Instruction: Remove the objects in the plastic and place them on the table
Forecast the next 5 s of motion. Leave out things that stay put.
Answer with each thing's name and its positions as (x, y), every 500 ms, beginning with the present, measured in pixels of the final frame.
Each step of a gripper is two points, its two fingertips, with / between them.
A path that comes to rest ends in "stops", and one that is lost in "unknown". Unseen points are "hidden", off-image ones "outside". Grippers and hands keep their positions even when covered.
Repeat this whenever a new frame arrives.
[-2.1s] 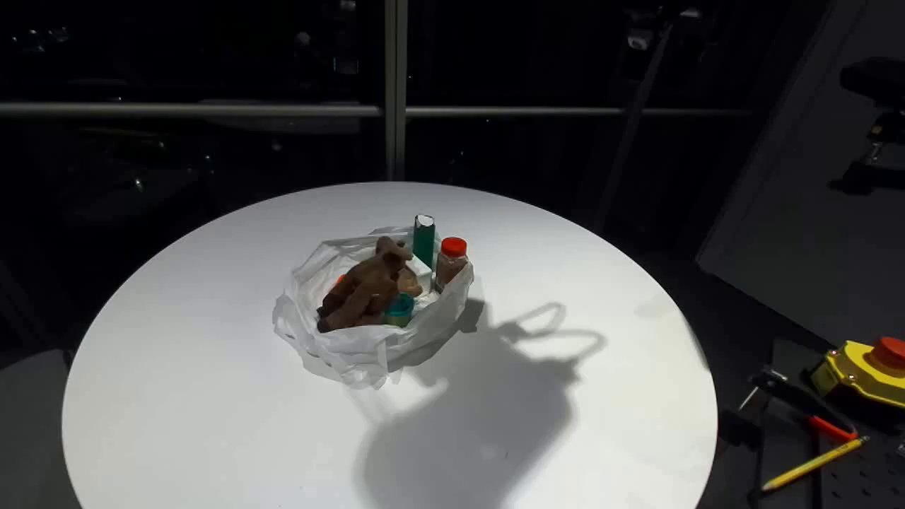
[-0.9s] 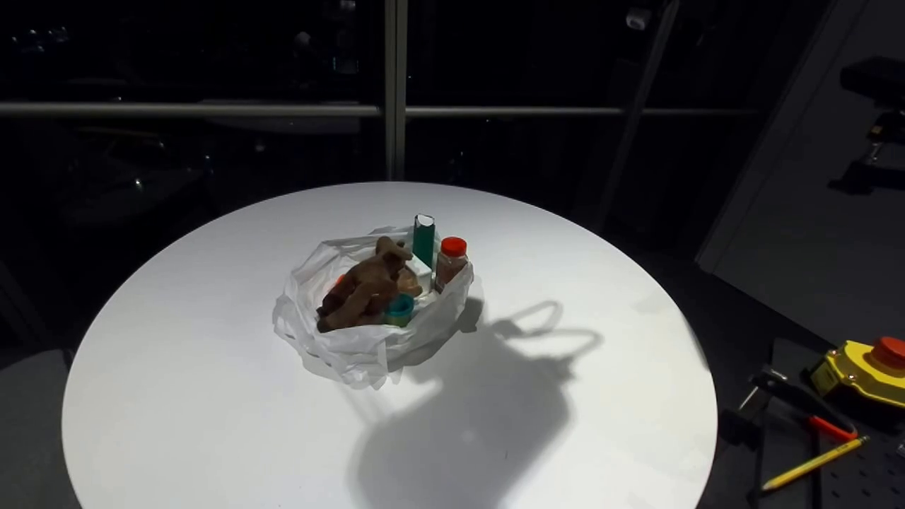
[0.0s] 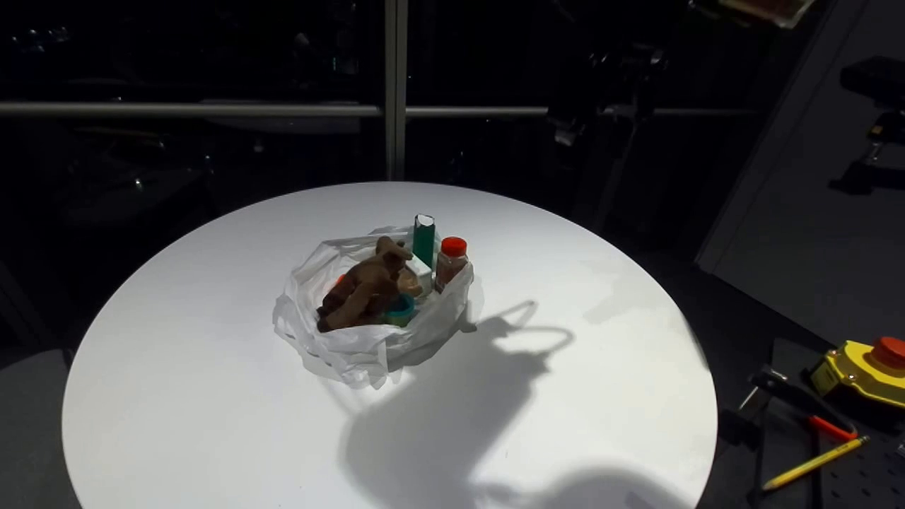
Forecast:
spice jar with red lid: (450, 267) (450, 267) (450, 267) (450, 267) (450, 267) (450, 267) (450, 267) (443, 258) (462, 223) (514, 215) (534, 245)
gripper: (611, 156)/(566, 165) (549, 211)/(503, 233) (502, 231)/(456, 251) (481, 236)/(434, 250) (473, 240)/(428, 252) (470, 244)/(433, 255) (464, 249)/(441, 256) (456, 238)/(432, 244) (472, 200)/(446, 203) (530, 194)/(506, 196) (552, 227)/(527, 228)

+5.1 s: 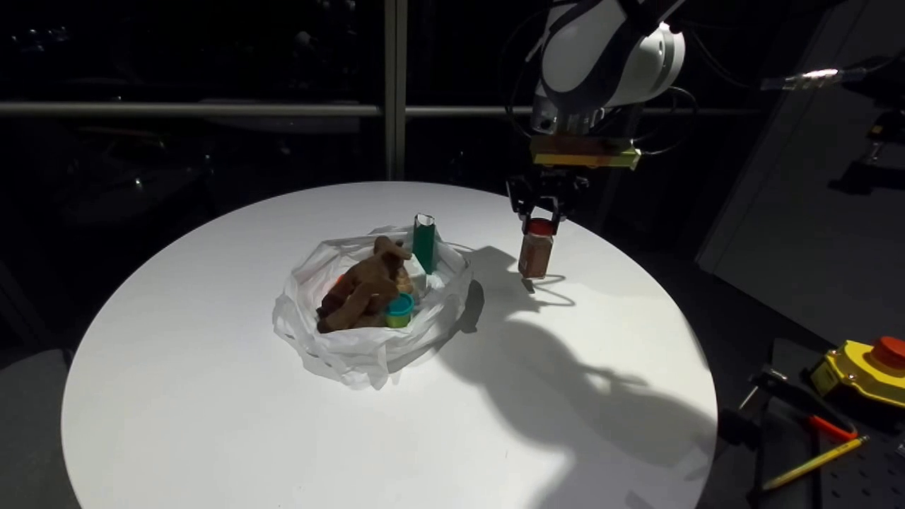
spice jar with red lid: (536, 249) (537, 259) (539, 269) stops
tall green box: (423, 246) (423, 246) (423, 246) (423, 246) (423, 246) (423, 246) (423, 246) (423, 246) (423, 240) (441, 211) (486, 189)
gripper: (553, 232)/(528, 232) (556, 252)/(532, 252) (553, 230)/(507, 229) (501, 206)/(452, 211) (463, 199)/(415, 209) (451, 218)/(406, 231) (444, 221)/(401, 234) (435, 226)/(415, 232) (428, 225)/(416, 229) (444, 184)/(431, 187) (500, 160)/(488, 163)

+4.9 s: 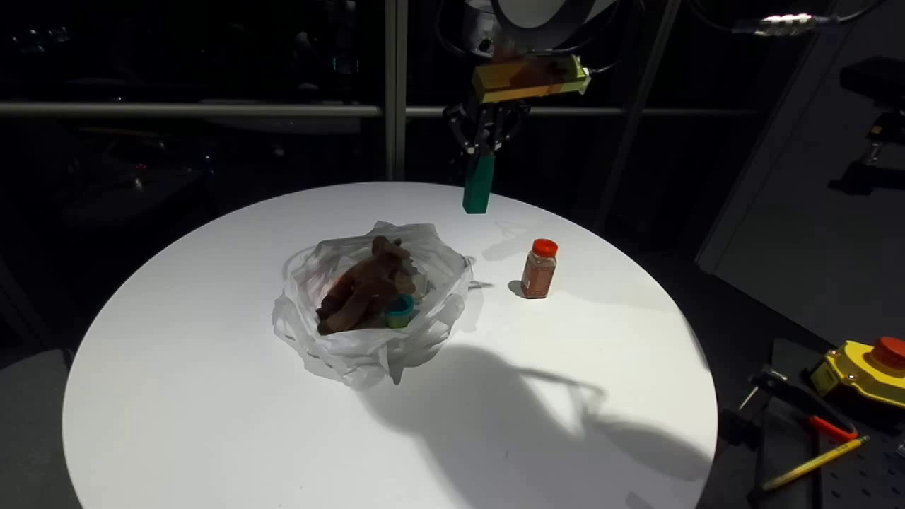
tall green box: (479, 182) (504, 206) (519, 232) (523, 242) stops
gripper: (488, 160)/(475, 162) (519, 179)/(507, 181) (527, 216)/(515, 219) (533, 215)/(504, 221) (516, 185)/(470, 192) (460, 198)/(407, 207) (430, 242)/(371, 244) (419, 251)/(364, 250) (417, 253)/(369, 251) (399, 253)/(381, 253) (392, 250)/(389, 250)

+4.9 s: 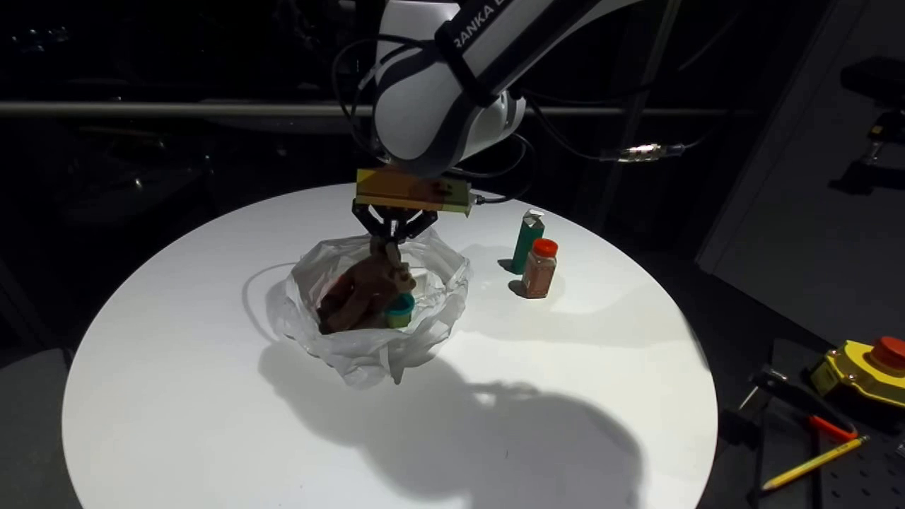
brown plush moose: (369, 286) (372, 266) (421, 220) (493, 208) (541, 249) (582, 302) (615, 344) (598, 318) (587, 314) stops
green tub with teal lid: (399, 311) (400, 310) (418, 307) stops
gripper: (393, 252)/(389, 252) (392, 221)/(388, 220) (438, 172)/(433, 171) (514, 141)/(509, 140) (590, 227)/(586, 227) (630, 297)/(626, 298) (624, 288)/(620, 289) (601, 270)/(597, 271) (596, 256)/(577, 261) (569, 216)/(519, 228) (495, 229)/(442, 247)

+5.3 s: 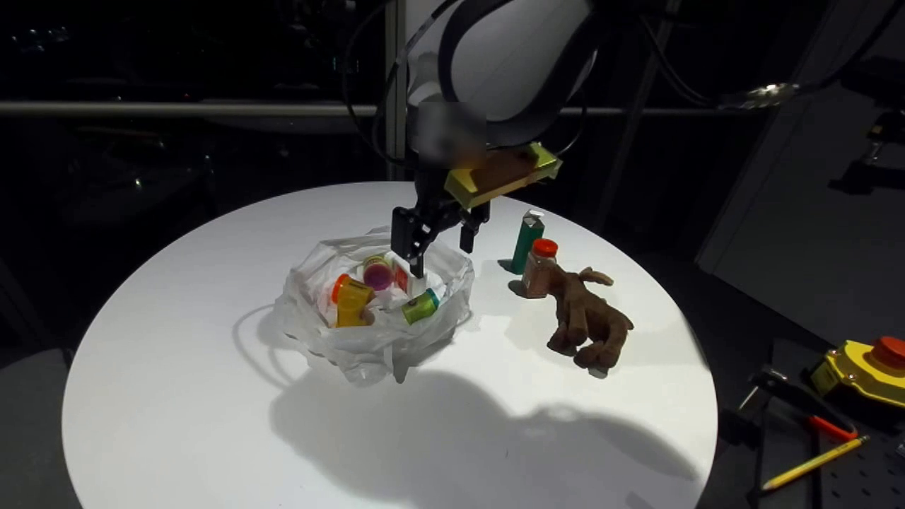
white glue bottle with red label: (406, 273) (406, 273) (406, 273) (410, 273) (419, 269) (433, 253) (458, 243) (544, 276) (570, 306) (546, 303) (535, 312)
gripper: (465, 250)/(420, 274) (441, 267)/(400, 290) (435, 262)/(397, 283) (429, 260)/(399, 278) (425, 264)/(411, 272) (421, 251)/(407, 259) (465, 230)/(448, 236) (563, 269)/(545, 276) (583, 302)/(566, 309) (555, 295)/(537, 298) (545, 300)/(525, 304)

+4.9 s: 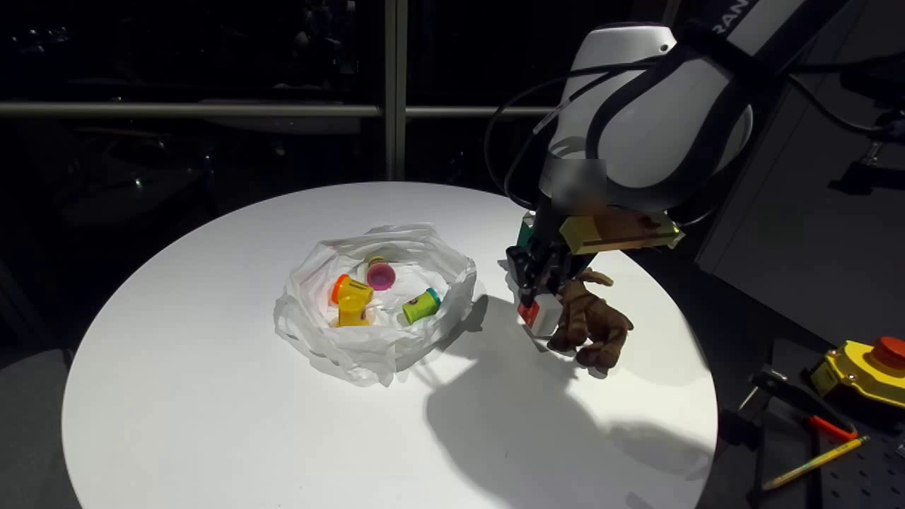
white glue bottle with red label: (536, 308) (527, 334) (525, 342) stops
gripper: (546, 300)/(528, 304) (538, 280)/(494, 287) (492, 263)/(440, 272) (452, 268)/(396, 269) (442, 284)/(388, 278) (442, 300)/(390, 291) (444, 304)/(397, 295) (426, 298)/(408, 294) (429, 293)/(415, 290) (442, 275)/(398, 269) (447, 278)/(395, 270)

